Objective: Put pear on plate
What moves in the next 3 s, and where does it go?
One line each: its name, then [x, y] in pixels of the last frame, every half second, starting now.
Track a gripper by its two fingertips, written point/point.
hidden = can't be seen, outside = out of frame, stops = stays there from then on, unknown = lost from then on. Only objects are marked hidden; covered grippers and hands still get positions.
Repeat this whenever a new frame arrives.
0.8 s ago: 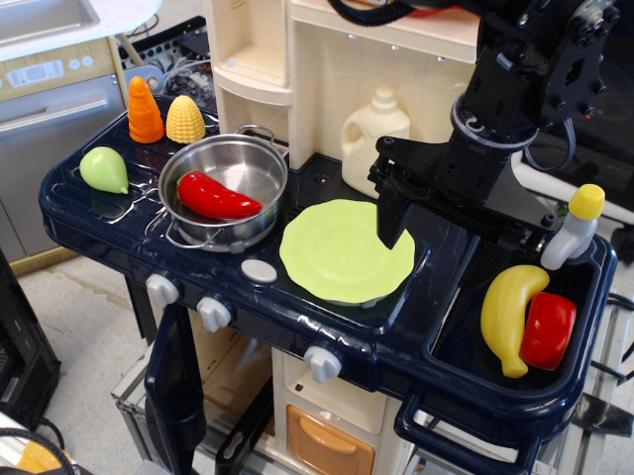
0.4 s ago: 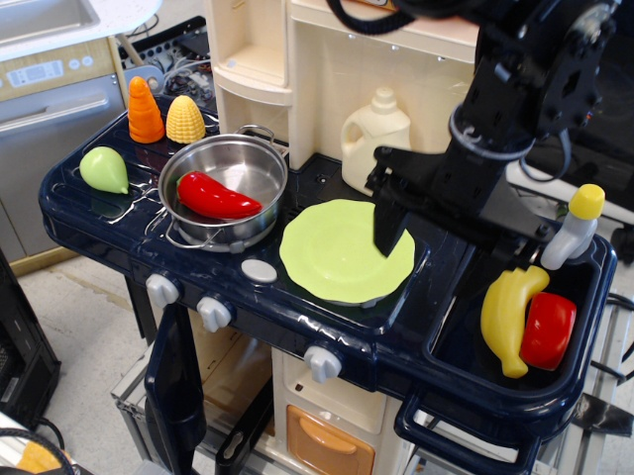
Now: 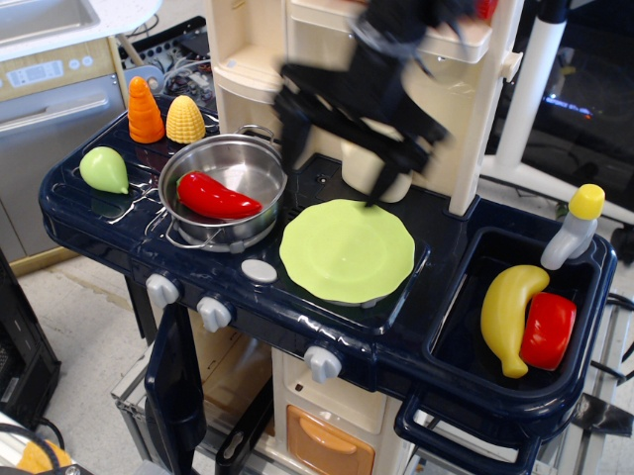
light green toy pear: [104, 170] [104, 170] [104, 170] [104, 170] [104, 170] [104, 171] [99, 151]
black robot gripper: [287, 172]/[369, 205] [130, 115]/[208, 126] [63, 122]/[133, 123] [52, 139]/[114, 133] [66, 160]/[126, 152] [78, 182]/[132, 174] [76, 172]/[128, 165]

